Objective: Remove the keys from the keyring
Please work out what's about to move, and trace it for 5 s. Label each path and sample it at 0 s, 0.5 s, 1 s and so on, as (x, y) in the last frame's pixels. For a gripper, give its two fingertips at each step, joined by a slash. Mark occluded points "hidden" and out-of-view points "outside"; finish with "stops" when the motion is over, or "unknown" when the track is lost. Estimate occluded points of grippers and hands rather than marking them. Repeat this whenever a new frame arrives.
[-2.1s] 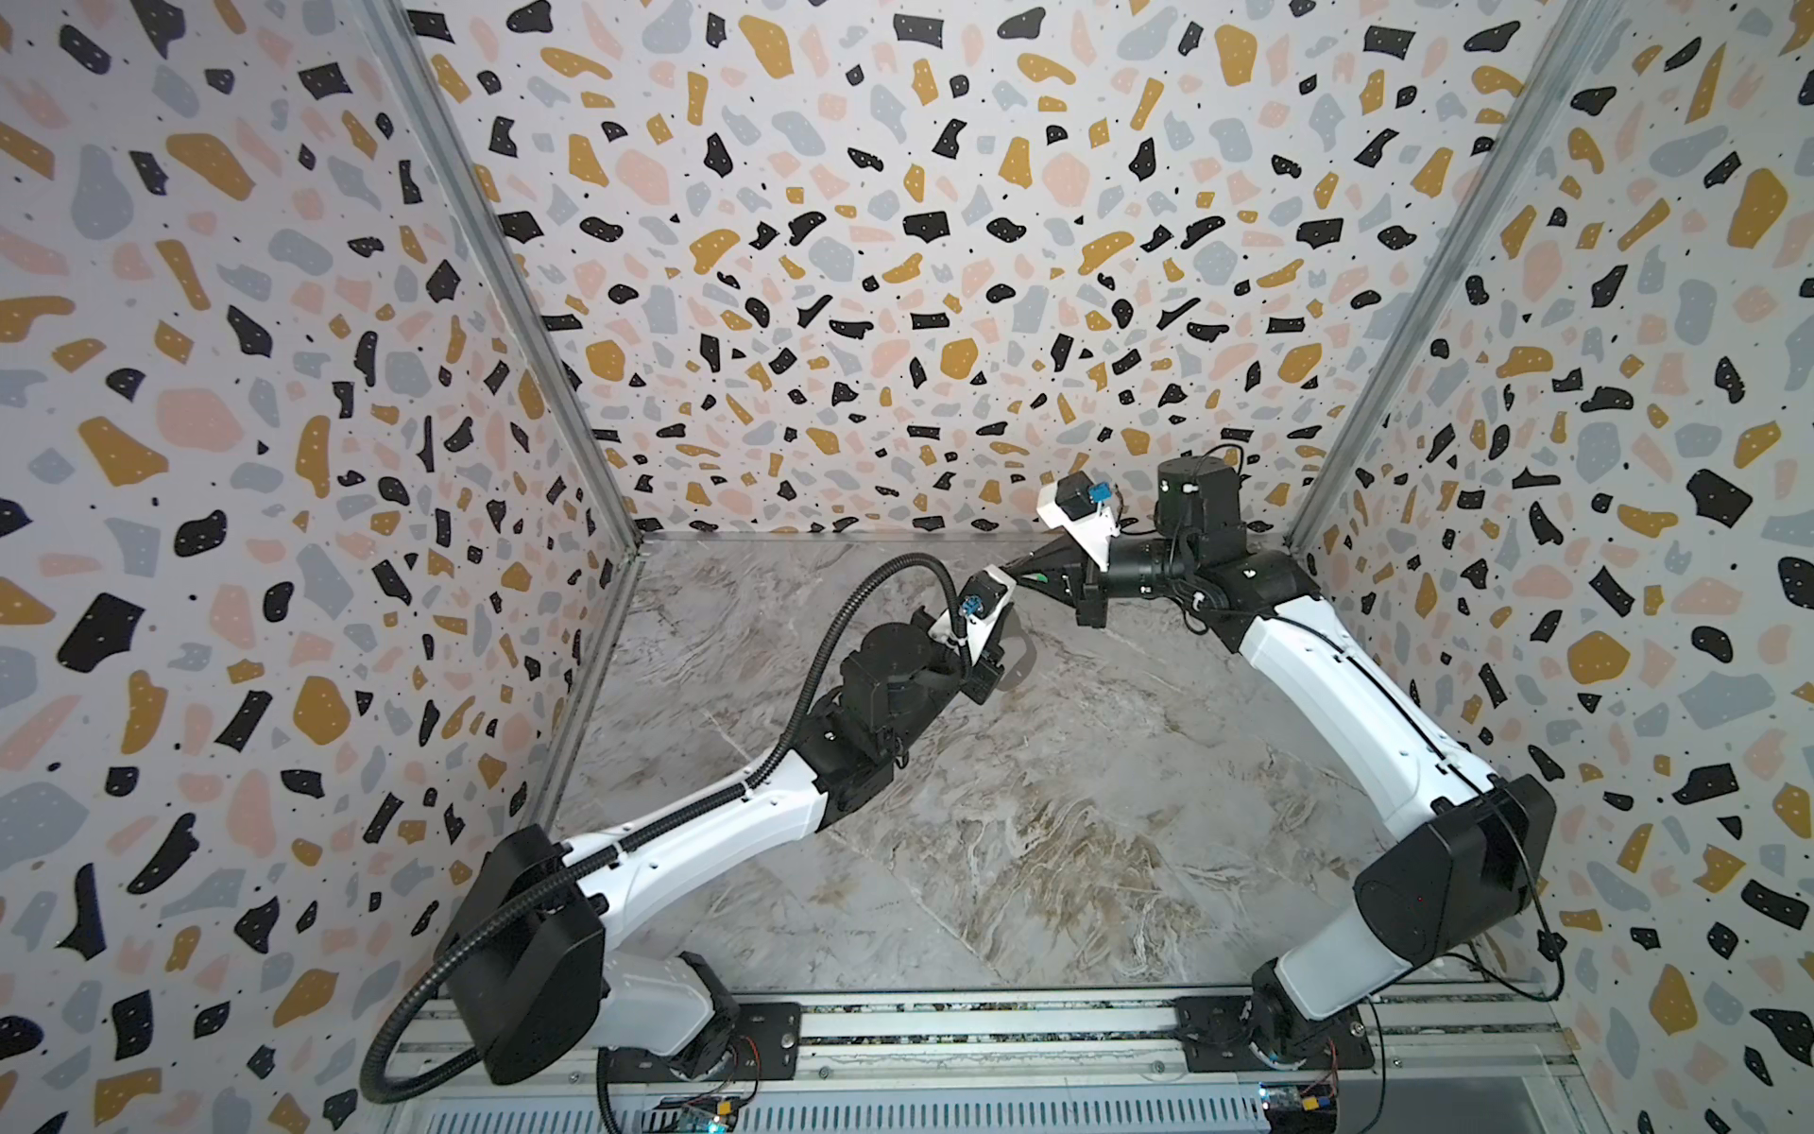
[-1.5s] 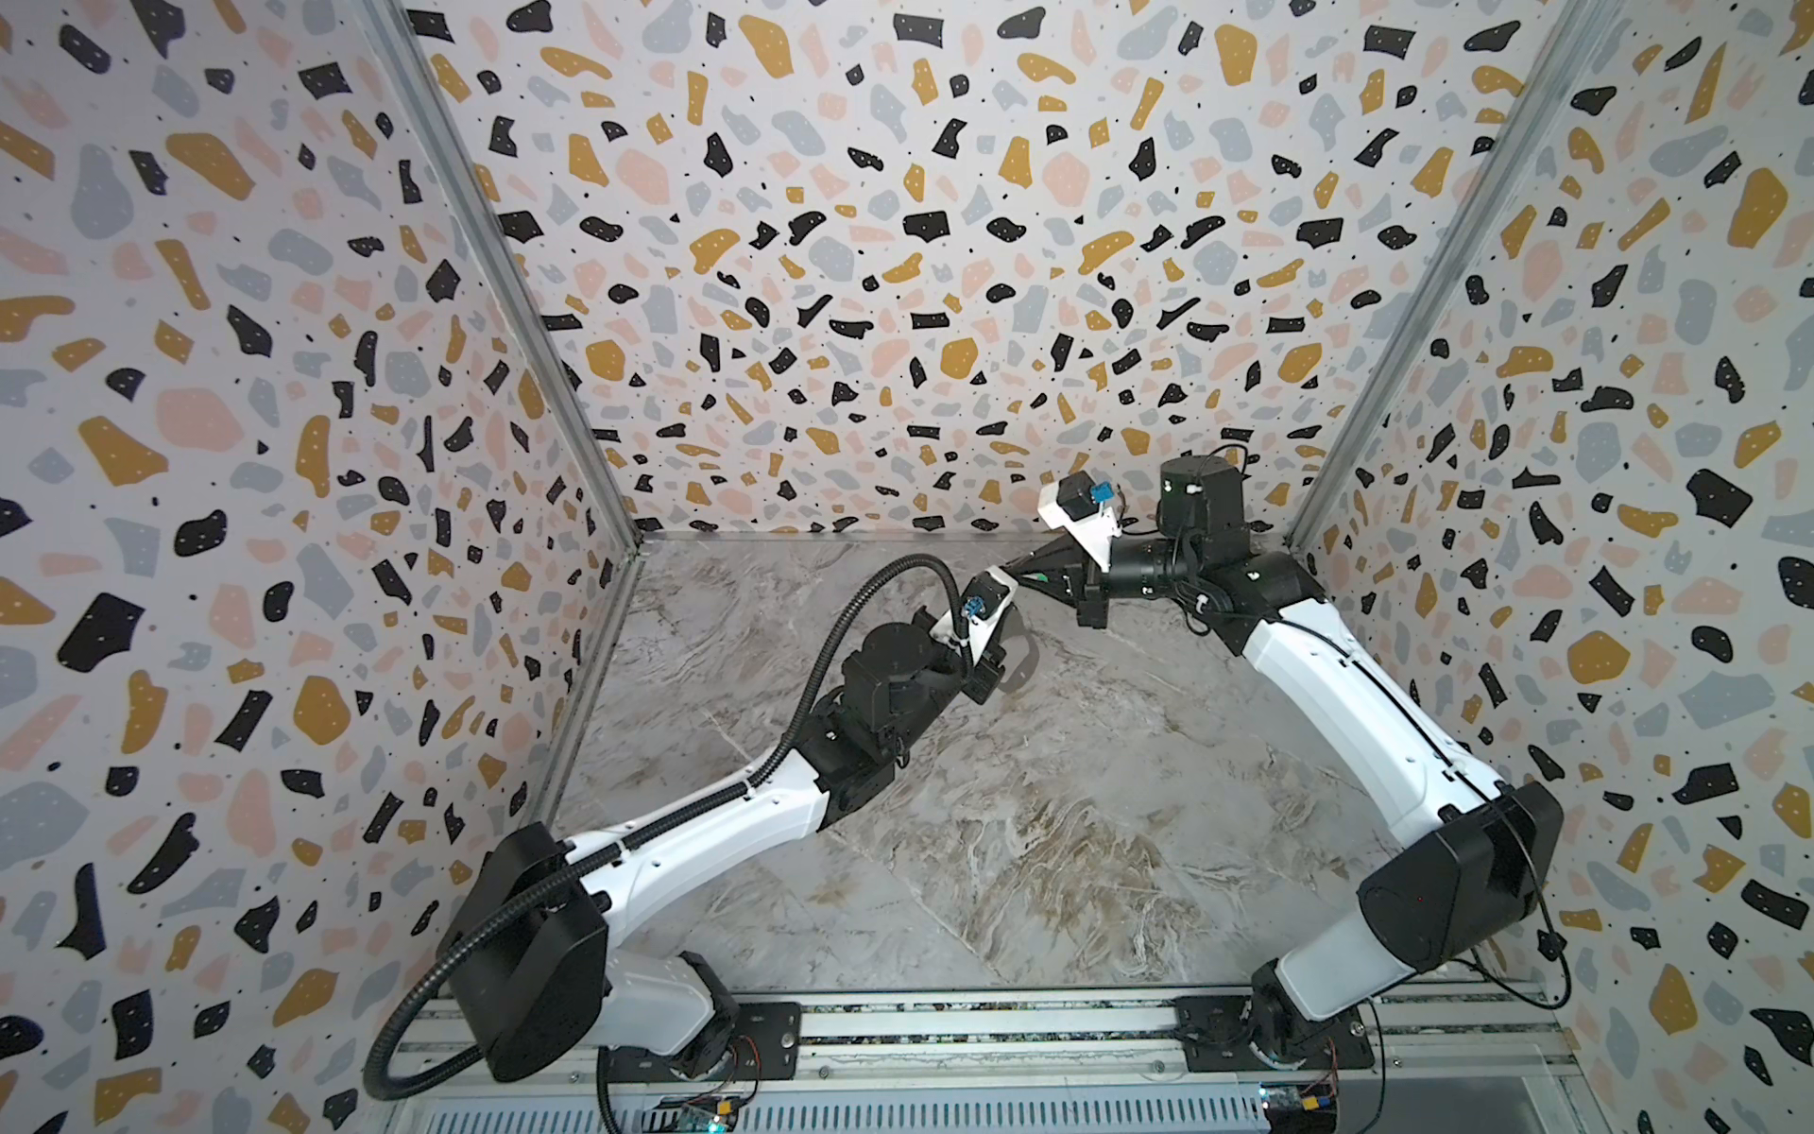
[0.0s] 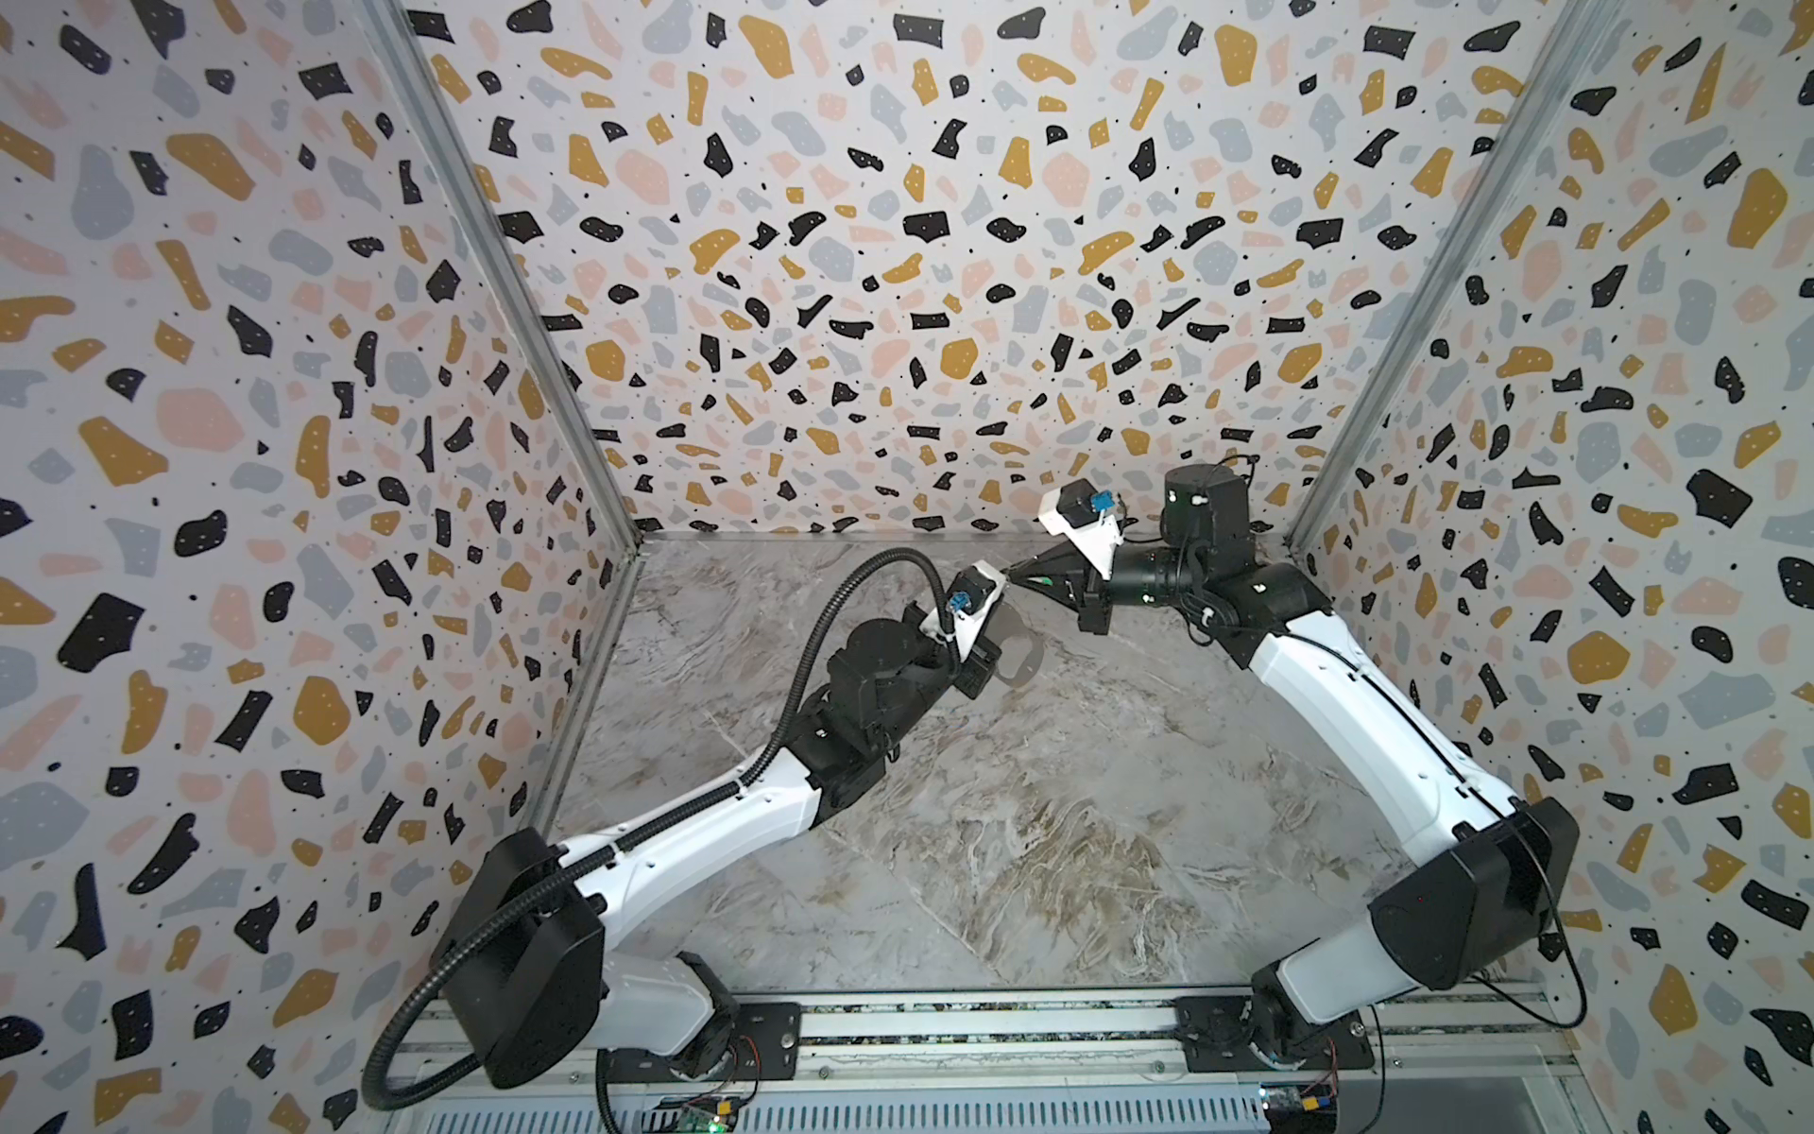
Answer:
metal plate keyring: (1009, 629) (1014, 629) (1019, 627) (1008, 617) (1012, 615) (1008, 617) (1006, 618) (999, 606) (990, 609) (977, 630) (932, 663)
key with blue tag: hidden hidden (990, 665) (1006, 665) (1010, 661) (999, 662) (995, 649) hidden hidden hidden (913, 697)
robot's left gripper: (994, 592)/(995, 593) (994, 583)/(995, 583) (1012, 583)/(1012, 583) (1013, 563)/(1013, 564) (1012, 559)/(1013, 560) (1009, 557)/(1009, 557) (1006, 556)/(1007, 556) (993, 538)/(993, 538) (993, 546)/(993, 547) (964, 583)/(965, 584) (930, 612)/(930, 613)
robot's right gripper: (1012, 572)/(1012, 570) (1026, 569)/(1027, 568) (1040, 566)/(1041, 564) (1044, 565)/(1045, 564) (1044, 569)/(1045, 567) (1038, 572)/(1039, 570) (1029, 576)/(1030, 574) (1018, 605)/(1019, 603) (1050, 584)/(1051, 582) (1054, 643)/(1054, 642) (1032, 714)/(1033, 712)

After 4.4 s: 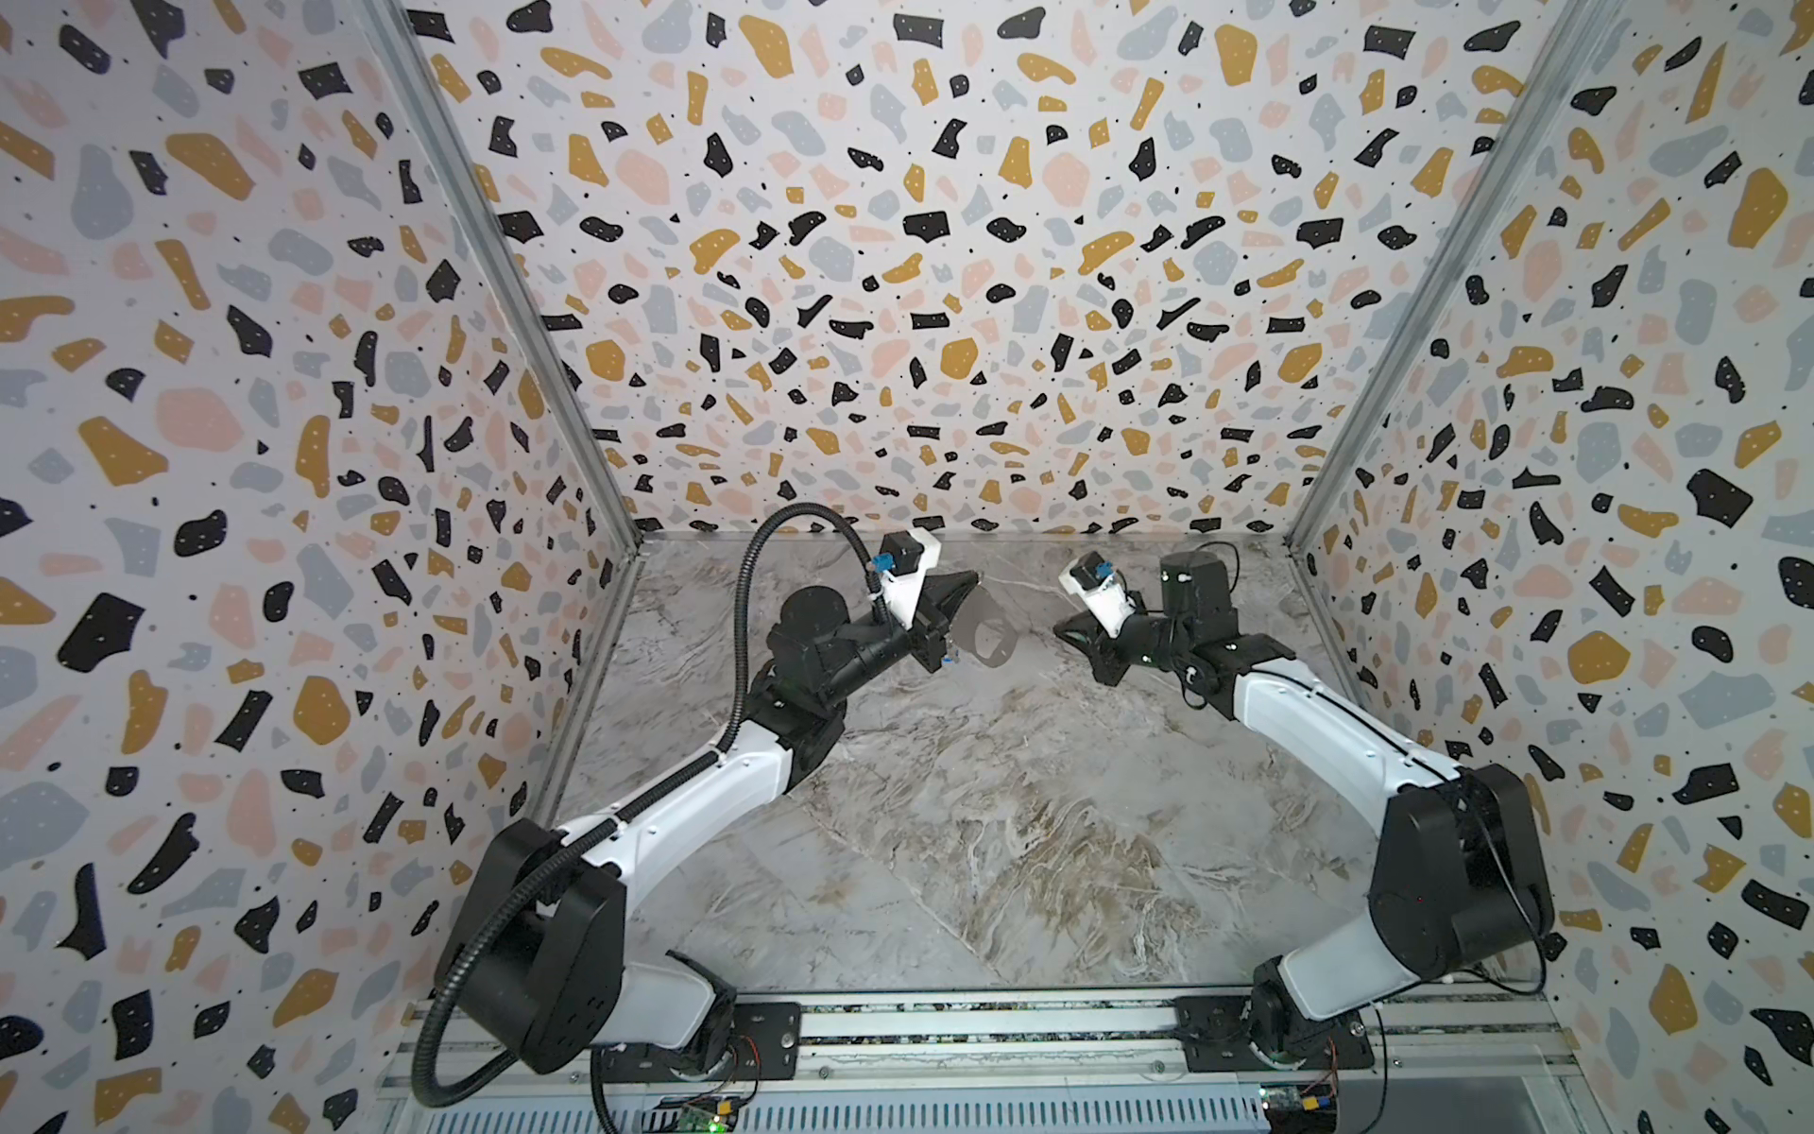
metal plate keyring: (984, 624) (938, 662) (899, 671) (890, 680) (911, 684) (959, 667) (1008, 650) (1033, 645) (994, 670) (955, 695) (955, 697)
key with blue tag: hidden (913, 697) hidden (876, 721) (893, 731) (958, 719) (1023, 706) (1065, 695) (1040, 688) (1015, 680) (1015, 678)
robot's left gripper: (970, 574)/(971, 575) (931, 611)/(932, 612) (915, 625)/(916, 625) (900, 644)/(900, 644) (926, 647)/(927, 648) (981, 661)/(982, 661) (1036, 642)/(1037, 642) (1004, 634)/(1005, 634) (949, 659)/(950, 659) (897, 671)/(907, 676) (894, 657)/(917, 671)
robot's right gripper: (1055, 627)/(1056, 626) (1032, 704)/(1034, 702) (1034, 735)/(1045, 712) (1072, 680)/(1099, 646) (1082, 685)/(1112, 652) (1083, 682)/(1113, 649) (1083, 685)/(1113, 653) (1079, 689)/(1108, 657) (1070, 697)/(1098, 665) (1055, 705)/(1083, 672) (1026, 699)/(1051, 666)

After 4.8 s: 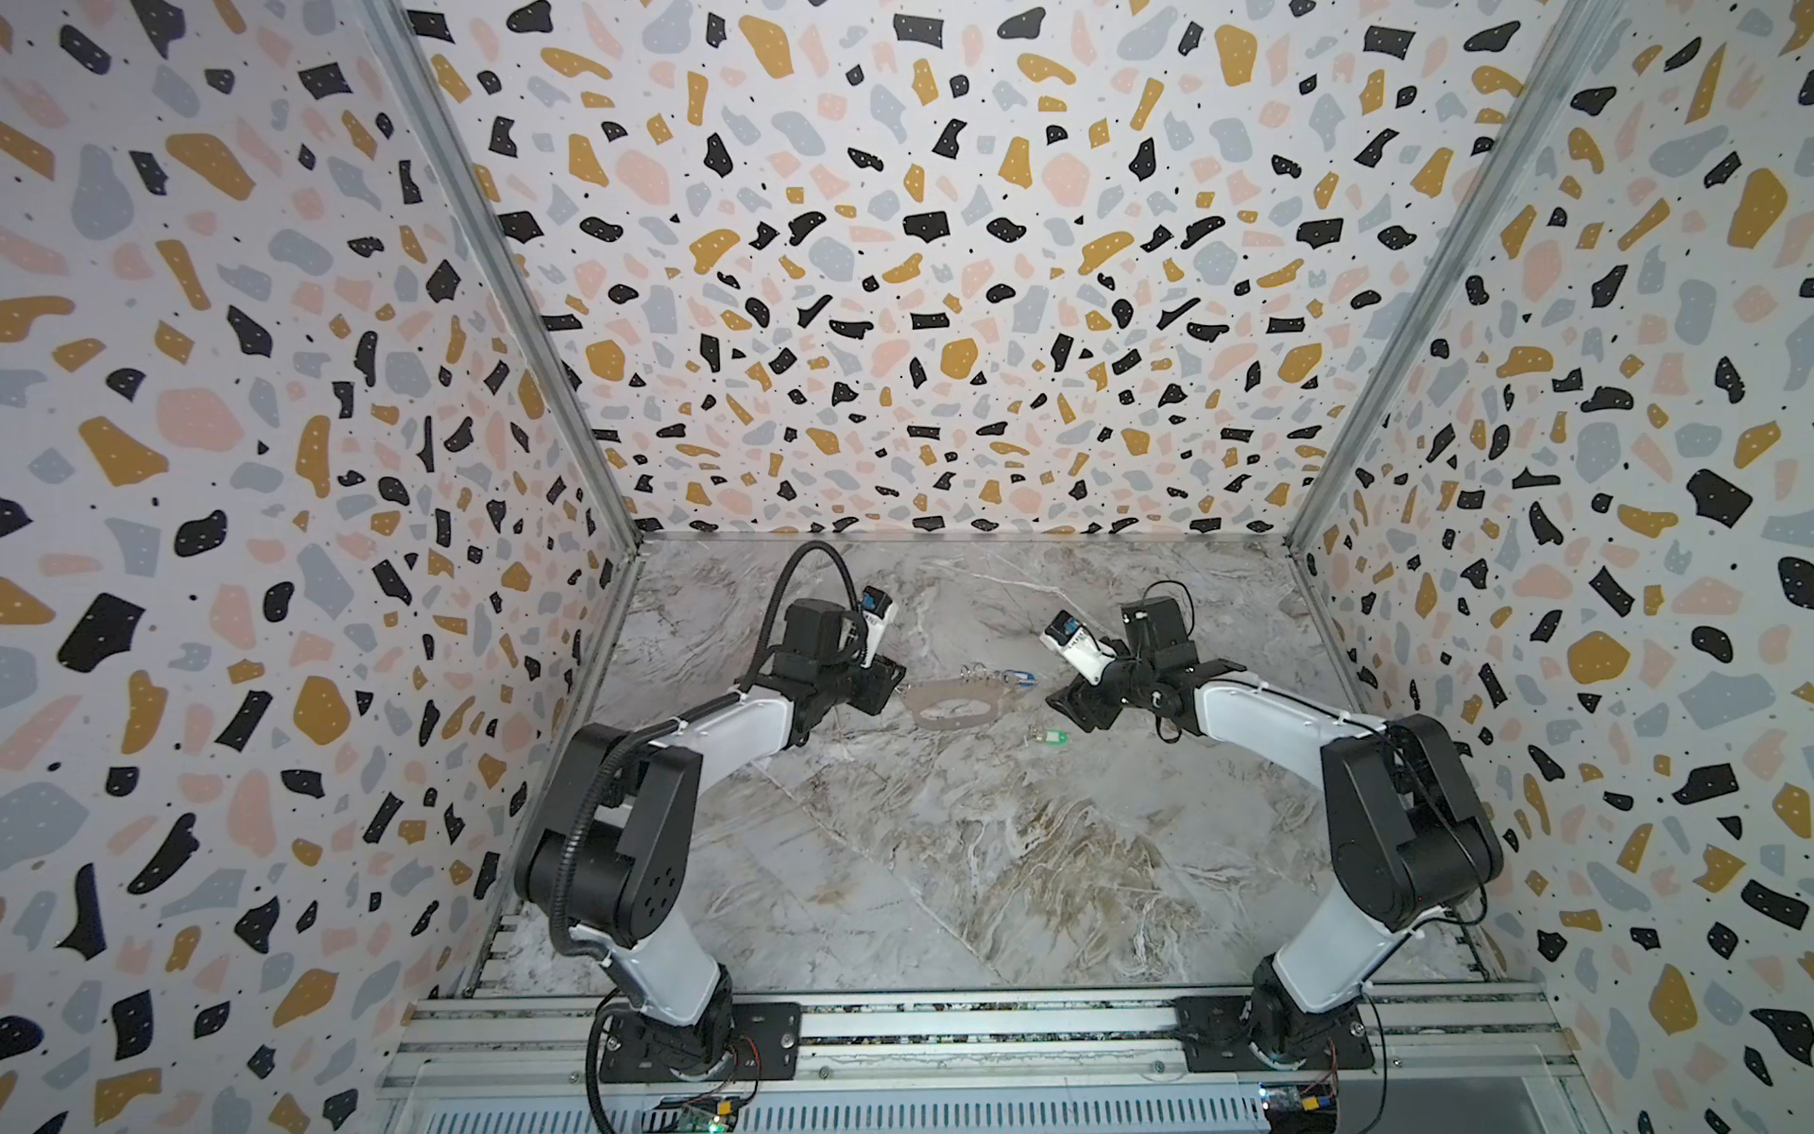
robot's left gripper: (880, 662)/(902, 673) (911, 663)/(936, 676) (944, 674)/(969, 690) (982, 665)/(1004, 685) (978, 673)/(995, 688) (949, 691)/(970, 712) (910, 709)/(927, 732) (931, 687)/(950, 709) (975, 693)/(990, 711) stops
robot's right gripper: (1047, 696)/(1074, 664) (1012, 719)/(1036, 683) (1043, 707)/(1068, 670) (1072, 696)/(1098, 659) (1064, 697)/(1089, 660) (1052, 704)/(1075, 665) (1031, 699)/(1044, 662) (1020, 693)/(1025, 659) (1055, 703)/(1062, 671) stops

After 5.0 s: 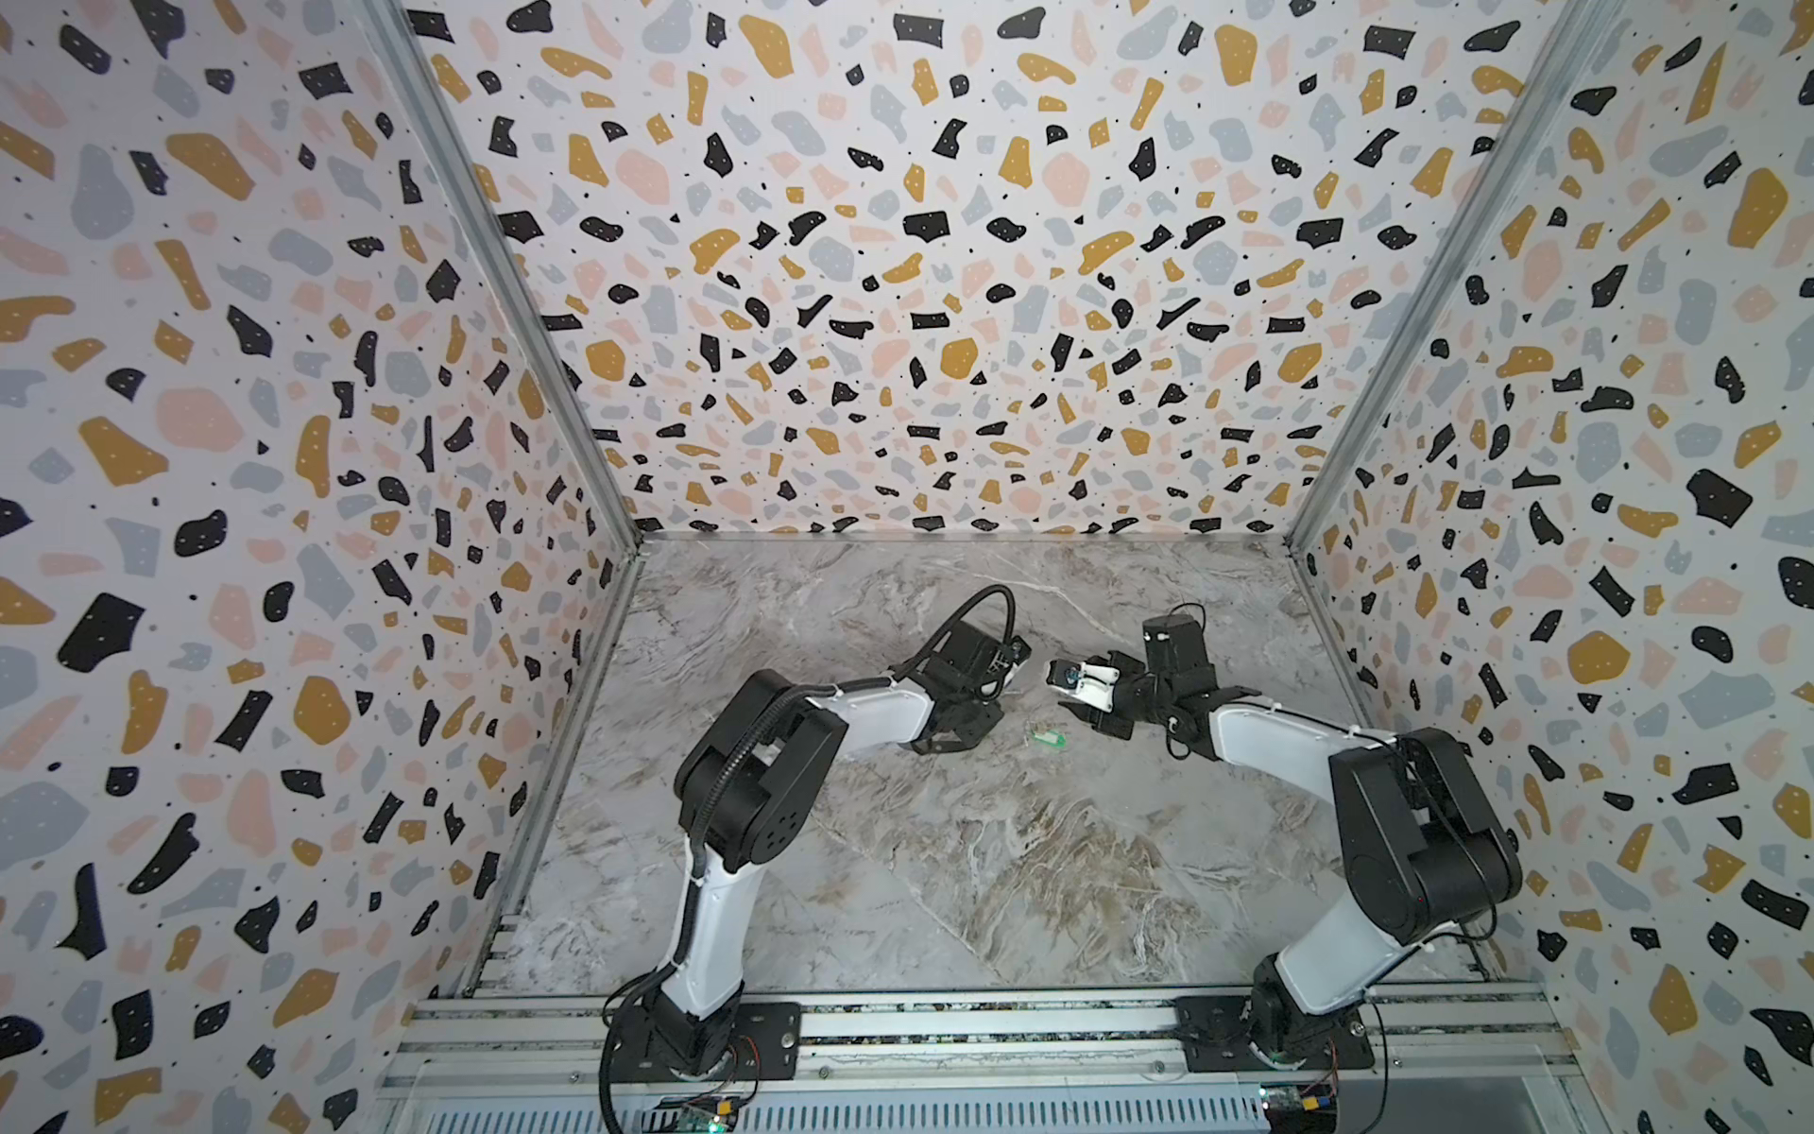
metal plate keyring: (955, 726) (955, 726) (955, 726) (955, 726) (955, 726) (955, 726) (955, 726) (1008, 683) (1023, 675) (1017, 692) (1015, 704)
robot's left gripper: (977, 699)/(986, 709) (971, 681)/(987, 697) (981, 682)/(996, 698) (978, 691)/(992, 706) (982, 697)/(990, 705) (981, 695)/(991, 706) (985, 701)/(988, 703) (994, 687)/(995, 687) (1005, 680)/(1005, 680) stops

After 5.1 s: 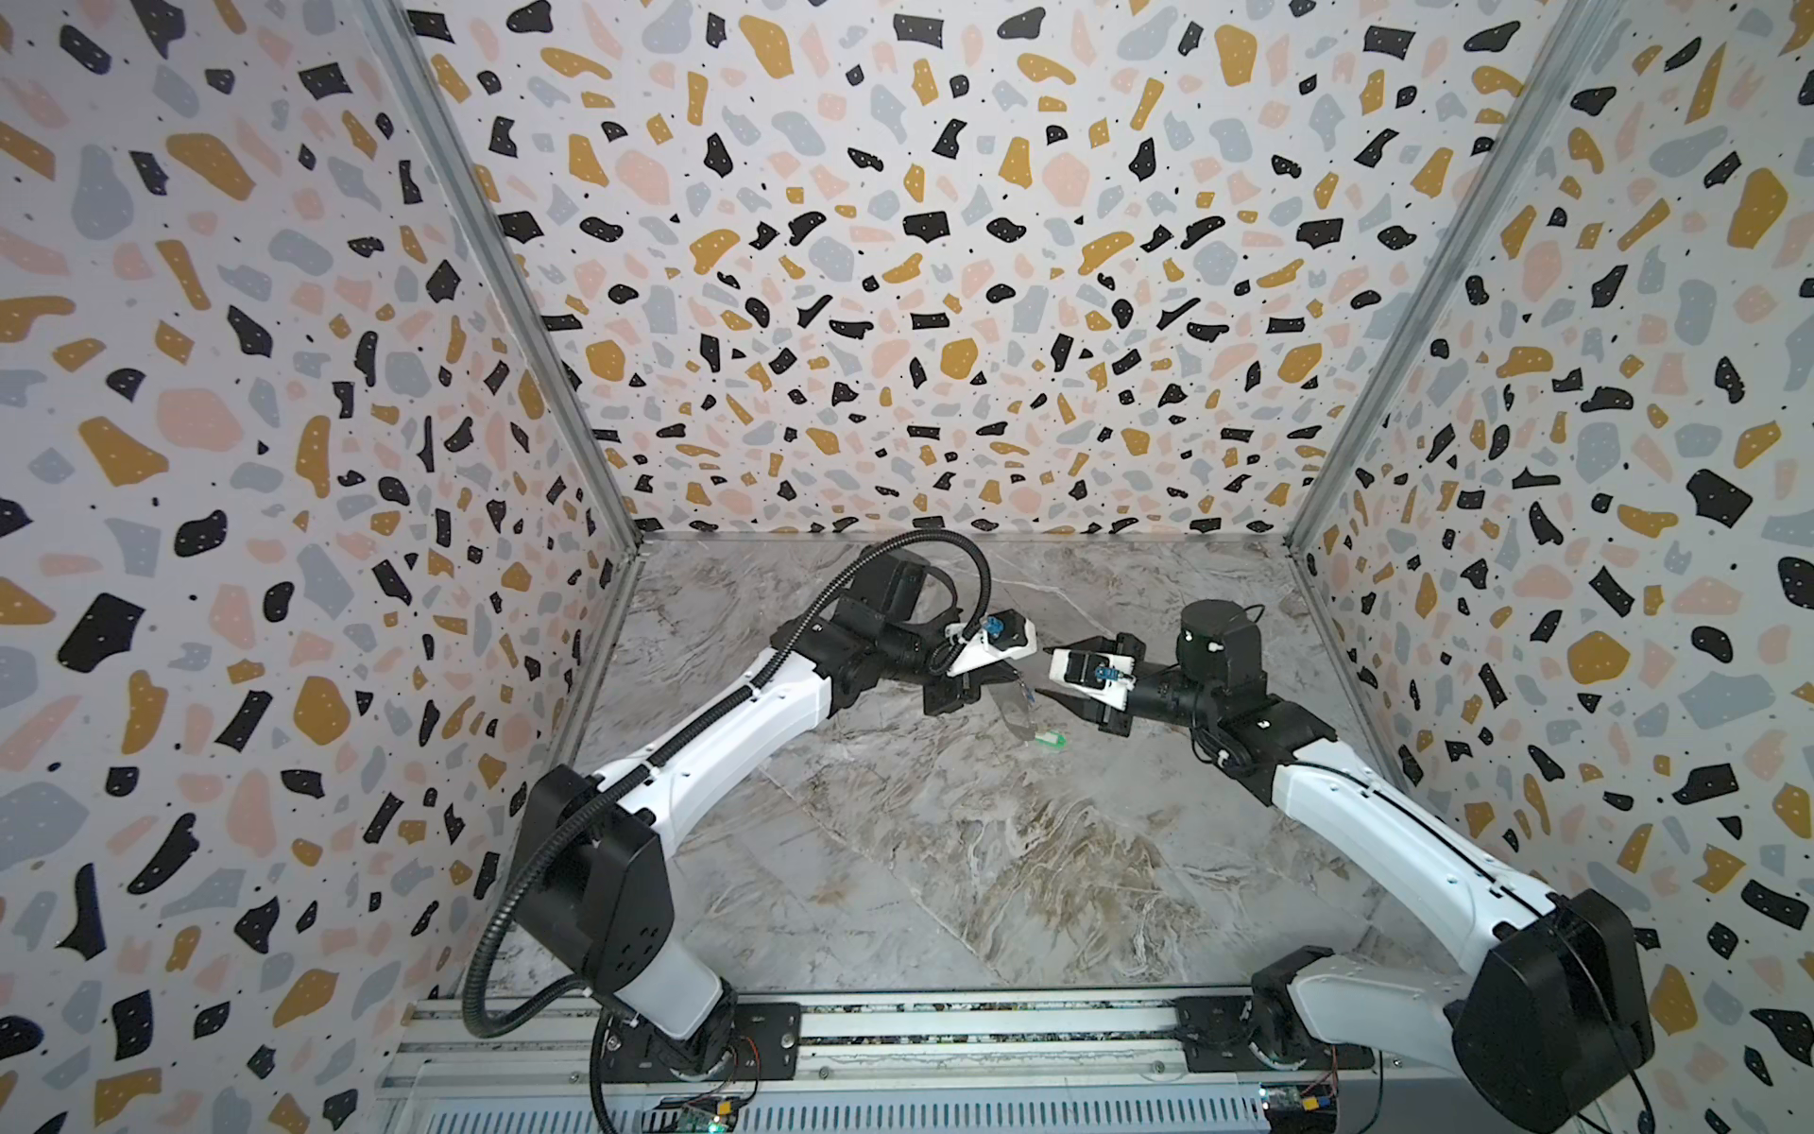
robot's left gripper: (1016, 676)/(1016, 677) (1025, 684)/(1025, 685) (1027, 689)/(1027, 689) (1025, 692)/(1025, 693) (1000, 633)/(1007, 663) (1013, 636)/(1023, 664) (1012, 639)/(1021, 662) (1006, 639)/(1014, 665) (1005, 649)/(1012, 673) (1016, 655)/(1019, 670) (1023, 667)/(1023, 668)
robot's right gripper: (1036, 684)/(1045, 648) (1032, 681)/(1035, 668) (1027, 689)/(1028, 682) (1025, 689)/(1026, 687) (1030, 676)/(1030, 675) (1033, 652)/(1033, 652) (1032, 657)/(1032, 657) (1032, 660)/(1033, 660) (1030, 663)/(1030, 663) (1027, 667)/(1027, 666) (1027, 672)/(1035, 650)

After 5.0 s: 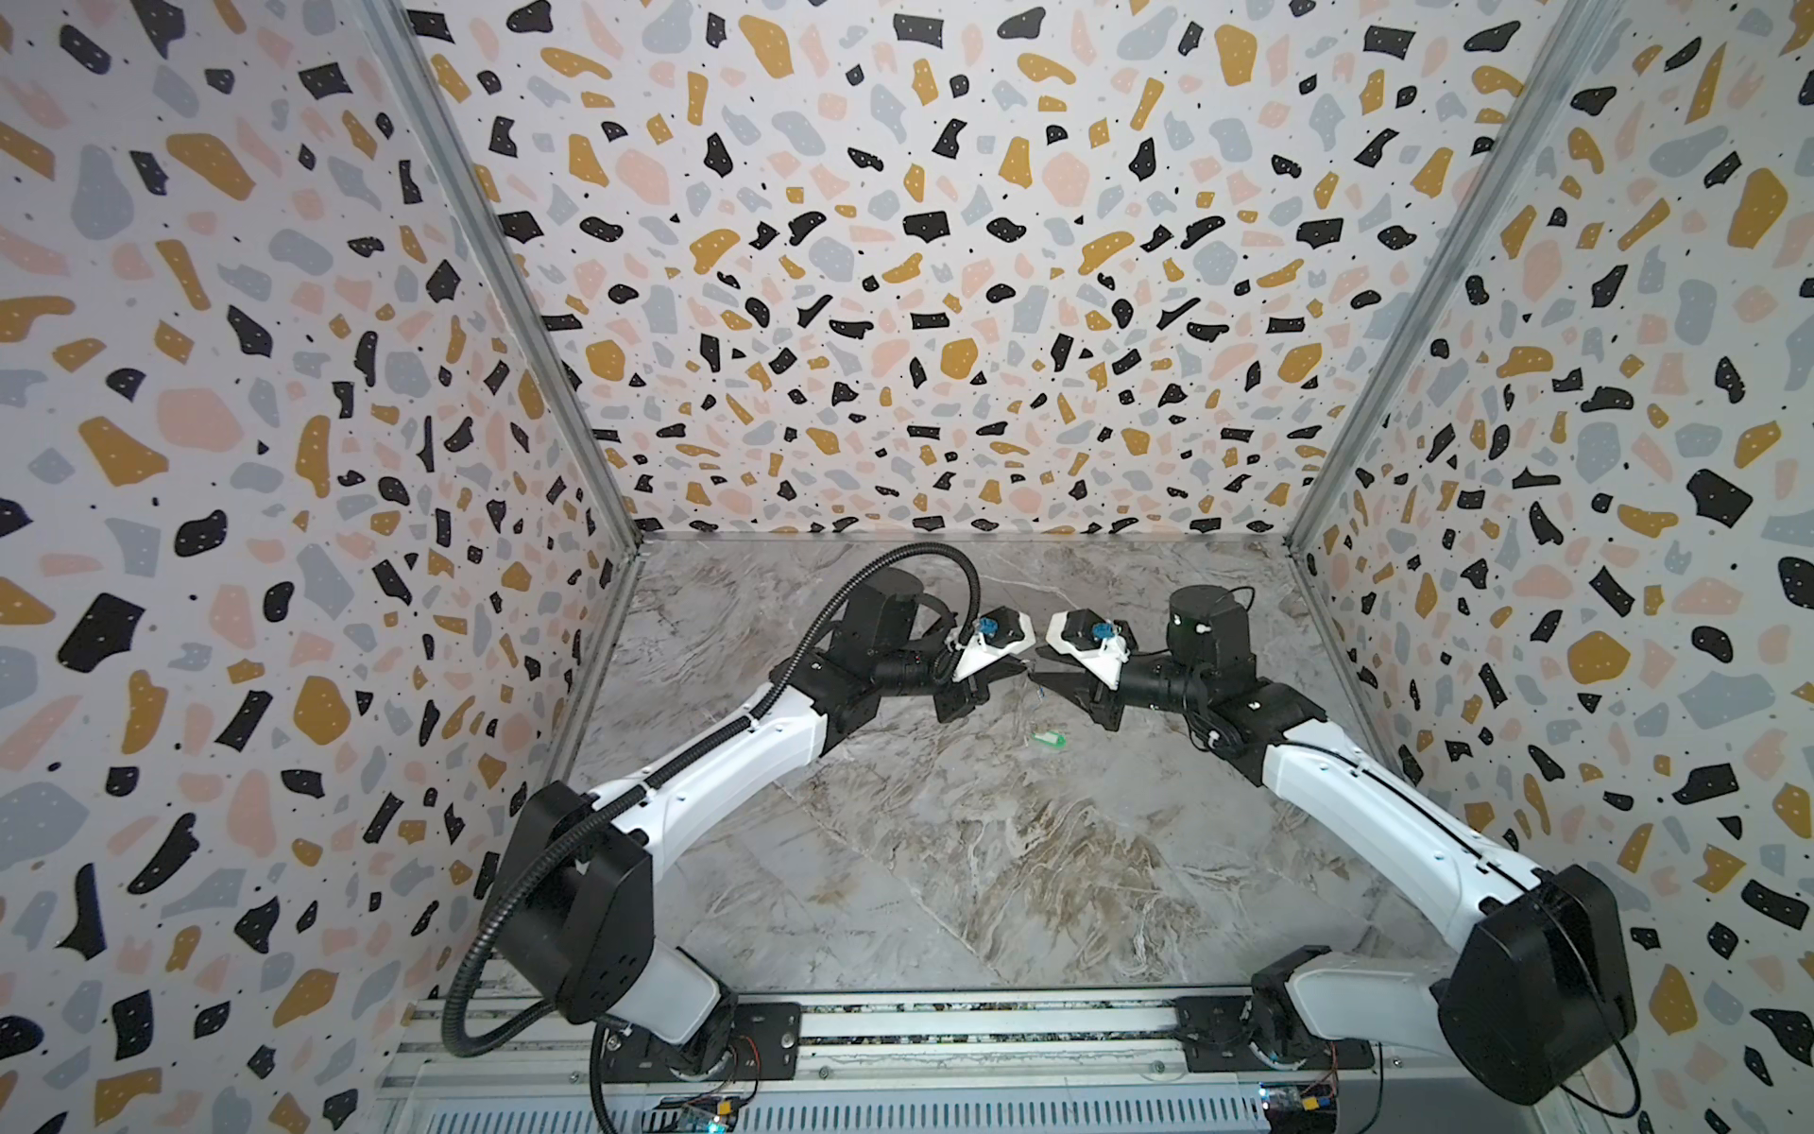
metal plate keyring: (1023, 695) (1035, 692) (1037, 680) (1038, 676) (1040, 673) (1038, 670) (1035, 667) (1039, 668) (1047, 663) stops
robot's left gripper: (1023, 667)/(1023, 668) (1036, 655)/(1037, 655) (1043, 641)/(1043, 642) (1044, 644)/(1044, 644) (1039, 632)/(1039, 633) (1035, 626)/(1036, 626) (1032, 625)/(1033, 626) (1030, 626)/(1031, 627) (1036, 625)/(1036, 625) (1047, 624)/(1048, 625) (1051, 630)/(1051, 631)
robot's right gripper: (1027, 672)/(1035, 650) (1048, 686)/(1061, 656) (1040, 674)/(1051, 650) (1050, 650)/(1052, 645) (1059, 642)/(1060, 640) (1067, 634)/(1068, 632) (1068, 634)/(1069, 632) (1068, 630)/(1069, 629) (1065, 618)/(1066, 616) stops

